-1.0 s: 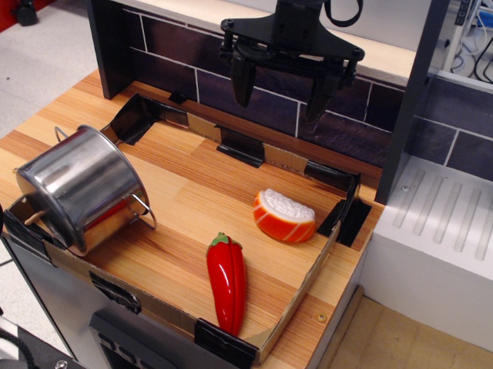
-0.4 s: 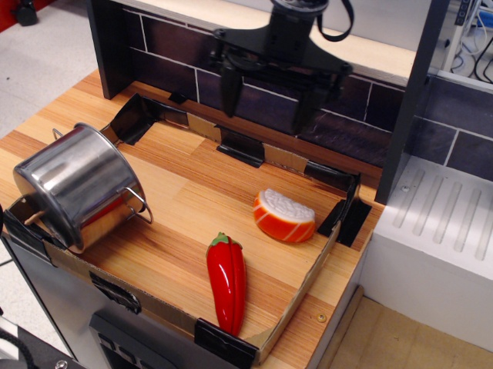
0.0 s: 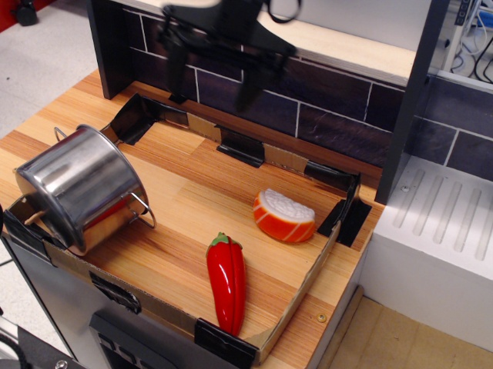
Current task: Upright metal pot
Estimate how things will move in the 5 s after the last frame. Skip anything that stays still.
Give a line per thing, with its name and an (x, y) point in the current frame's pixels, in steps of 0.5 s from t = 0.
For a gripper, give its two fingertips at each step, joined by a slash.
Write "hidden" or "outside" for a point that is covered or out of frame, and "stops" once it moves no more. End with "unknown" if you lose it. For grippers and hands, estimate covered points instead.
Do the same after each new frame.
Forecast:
metal pot: (82, 189) (81, 189) (79, 188) (83, 190) (85, 191) (91, 190) (113, 174) (145, 132) (172, 154) (170, 158) (169, 158)
black robot gripper: (173, 93)/(241, 111) (104, 84)/(170, 105) (49, 107)/(117, 130) (54, 135)/(122, 155) (44, 149)/(122, 161) (51, 149)/(109, 157) (63, 146)/(89, 152) (95, 111)/(114, 118) (118, 137)/(136, 143) (103, 142)/(136, 149) (75, 121)/(143, 137)

